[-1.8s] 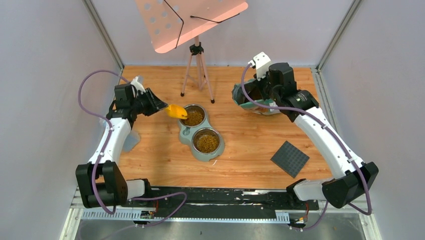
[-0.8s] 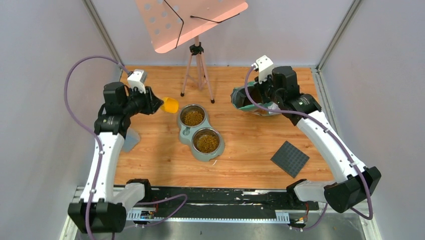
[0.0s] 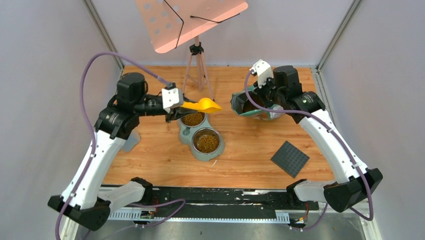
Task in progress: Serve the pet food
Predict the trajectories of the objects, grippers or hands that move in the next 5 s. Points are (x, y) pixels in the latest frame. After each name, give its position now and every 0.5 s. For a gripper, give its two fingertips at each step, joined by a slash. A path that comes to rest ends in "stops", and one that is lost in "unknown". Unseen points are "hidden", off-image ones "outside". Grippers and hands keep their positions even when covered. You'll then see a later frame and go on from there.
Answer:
yellow scoop: (203, 105) (235, 92) (244, 100) (245, 101) (247, 101) (251, 101) hidden hidden (247, 103) (240, 97) (234, 92)
robot's left gripper: (197, 106)/(197, 110) (229, 91)/(231, 96) (238, 96)/(240, 99) (237, 97)/(239, 99) (243, 96)/(245, 98) (245, 98)/(248, 100) (250, 105)/(252, 107) (250, 107)/(252, 108) (243, 99)/(245, 99) (230, 92)/(232, 91) (217, 85)/(218, 84)

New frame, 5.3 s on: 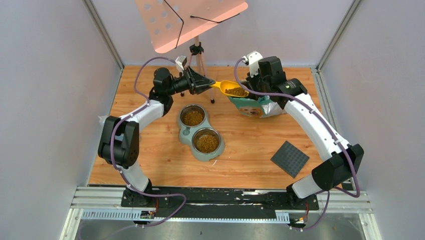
yellow scoop: (231, 88) (234, 92) (225, 90) (212, 101) (199, 117) (191, 132) (185, 137) (187, 138) (188, 138) (181, 137) (171, 141)
robot's left gripper: (215, 84)/(215, 82) (220, 89)/(220, 86) (209, 85)/(209, 82) (193, 91)/(193, 88) (181, 113)/(180, 111) (176, 130)/(177, 128) (171, 132)/(173, 131) (177, 129)/(179, 128) (181, 126)/(183, 125) (174, 124)/(177, 125) (166, 128)/(168, 128)

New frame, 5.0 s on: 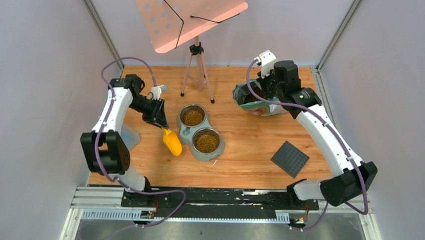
green dog food bag: (258, 98) (259, 97) (259, 97) (259, 97) (258, 97) (255, 103) (250, 113) (250, 116) (251, 114) (251, 111) (252, 108)
robot's left gripper: (166, 128)/(168, 128) (168, 133)/(170, 132) (170, 134)/(171, 133) (165, 139)/(171, 137) (163, 139)/(169, 136) (158, 127)/(164, 127) (178, 120)/(182, 131) (225, 111)/(224, 123) (243, 103)/(246, 113) (249, 107)/(249, 107) (221, 88)/(221, 88)
robot's right gripper: (263, 86)/(263, 85) (265, 84)/(265, 84) (265, 84)/(266, 83) (265, 84)/(266, 83) (265, 84)/(266, 83) (257, 95)/(257, 95) (254, 93)/(255, 93) (259, 84)/(260, 84) (257, 81)/(258, 80) (256, 75)/(256, 75) (268, 76)/(269, 76)

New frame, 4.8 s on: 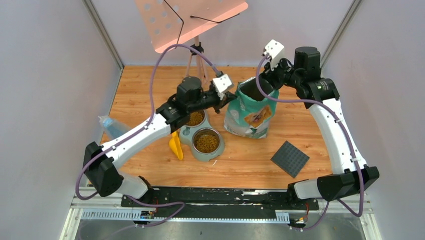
robot's left gripper: (236, 97)/(236, 97) (228, 89)/(231, 94) (244, 93)/(244, 94) (242, 91)/(242, 91) (241, 86)/(241, 86) (240, 85)/(240, 85) (239, 84)/(239, 84) (224, 84)/(224, 84) (232, 80)/(236, 89) (242, 82)/(243, 86) (241, 81)/(241, 81)
robot's right gripper: (264, 75)/(264, 75) (268, 79)/(268, 79) (265, 80)/(267, 78) (264, 87)/(273, 76) (268, 106)/(279, 94) (275, 98)/(285, 89) (274, 92)/(274, 92) (284, 91)/(284, 90) stops

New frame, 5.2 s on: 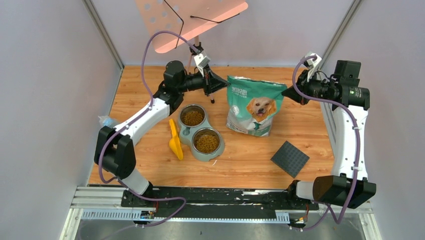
robot's left gripper: (229, 83)/(229, 83) (223, 82)/(224, 84) (240, 80)/(241, 89) (237, 85)/(237, 85) (235, 87)/(235, 87) (235, 88)/(235, 88) (234, 86)/(235, 89) (245, 90)/(245, 93) (245, 91)/(245, 91) (244, 90)/(244, 90) (242, 89)/(242, 89)
robot's right gripper: (283, 93)/(283, 92) (283, 91)/(283, 91) (282, 92)/(283, 91) (283, 93)/(284, 92) (272, 97)/(276, 90) (265, 92)/(266, 90) (266, 91)/(266, 90) (265, 92)/(265, 91) (259, 95)/(261, 91) (251, 94)/(253, 86) (259, 87)/(259, 86)

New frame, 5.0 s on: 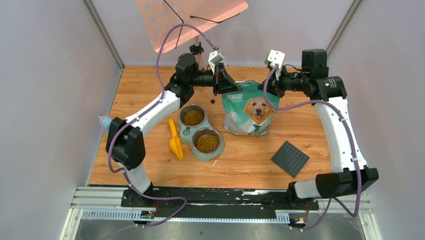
robot's left gripper: (242, 89)/(242, 89) (240, 86)/(240, 86) (241, 87)/(241, 87) (240, 87)/(240, 87) (244, 82)/(244, 83) (240, 91)/(240, 92) (237, 92)/(237, 92) (236, 91)/(236, 91) (236, 91)/(236, 91) (235, 91)/(235, 91) (229, 90)/(229, 90)
robot's right gripper: (259, 87)/(260, 86) (261, 90)/(263, 83) (246, 88)/(248, 81) (246, 86)/(246, 86) (247, 87)/(247, 85) (244, 86)/(244, 85) (243, 89)/(244, 86) (247, 89)/(247, 88) (258, 89)/(258, 89) (264, 91)/(264, 90) (266, 91)/(266, 90)

